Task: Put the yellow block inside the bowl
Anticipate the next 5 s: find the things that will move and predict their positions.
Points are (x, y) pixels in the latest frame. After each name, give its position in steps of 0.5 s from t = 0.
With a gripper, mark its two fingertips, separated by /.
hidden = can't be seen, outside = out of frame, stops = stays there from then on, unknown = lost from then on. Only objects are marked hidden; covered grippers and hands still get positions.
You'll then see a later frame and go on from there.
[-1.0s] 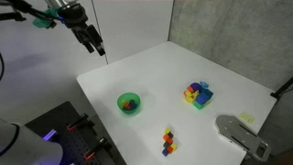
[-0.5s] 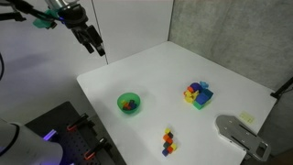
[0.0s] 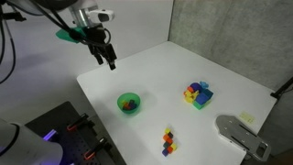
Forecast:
yellow block: (168, 131) (168, 131) (168, 131) (168, 131) (168, 131) (168, 131) (168, 131) (167, 131) hidden hidden (163, 117)
orange block: (166, 137) (166, 137) (166, 137) (166, 137) (166, 137) (166, 137) (166, 137) (166, 137) (163, 137) (161, 137) (160, 137)
dark purple block: (170, 135) (170, 135) (170, 135) (170, 135) (170, 135) (170, 135) (170, 135) (170, 135) (168, 136) (165, 135) (164, 135)
gripper: (113, 70)/(102, 65) (127, 84)/(116, 75) (141, 99)/(131, 88) (151, 111)/(141, 100) (162, 120)/(151, 109) (169, 126)/(158, 116) (172, 130)/(161, 120) (173, 133)/(162, 123) (171, 137)/(161, 126) (167, 134)/(161, 128) (164, 122)/(161, 120)

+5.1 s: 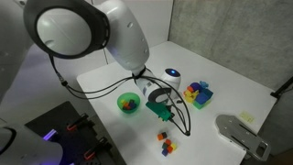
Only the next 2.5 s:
yellow block: (163, 117) (147, 101) (140, 102) (133, 103) (128, 104) (128, 104)
gripper: (163, 121)/(160, 118) (149, 104)/(146, 102) (133, 96)/(127, 92) (127, 89)/(115, 81) (126, 80)/(116, 71) (123, 78)/(113, 68)

